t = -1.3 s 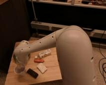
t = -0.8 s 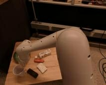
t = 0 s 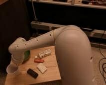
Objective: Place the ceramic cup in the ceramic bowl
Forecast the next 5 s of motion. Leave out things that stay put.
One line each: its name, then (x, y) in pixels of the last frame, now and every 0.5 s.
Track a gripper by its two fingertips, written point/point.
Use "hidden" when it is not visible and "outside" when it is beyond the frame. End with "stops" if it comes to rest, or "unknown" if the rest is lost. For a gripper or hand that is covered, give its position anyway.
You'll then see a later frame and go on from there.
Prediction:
translucent white cup: (13, 69) (11, 57) (8, 45) (15, 42) (20, 43) (21, 45) (21, 47) (20, 49) (20, 51) (20, 52) (20, 53)
robot's right gripper: (16, 65)/(17, 65) (6, 55)/(7, 55) (9, 40)/(10, 39) (17, 38)/(18, 38) (26, 41)/(27, 41) (24, 41)/(25, 40) (24, 44)/(25, 44) (24, 46)/(24, 46) (23, 47)/(24, 47) (23, 49)/(24, 49) (23, 50)/(24, 50)

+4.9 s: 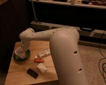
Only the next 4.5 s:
robot's right gripper: (23, 50)/(24, 50) (23, 51)/(24, 51) (22, 51)/(25, 51) (22, 52)/(26, 51) (22, 53)/(26, 52) (20, 53)/(27, 52) (20, 54)/(27, 52) (19, 54)/(28, 52) (16, 55)/(30, 52) (17, 55)/(31, 52)

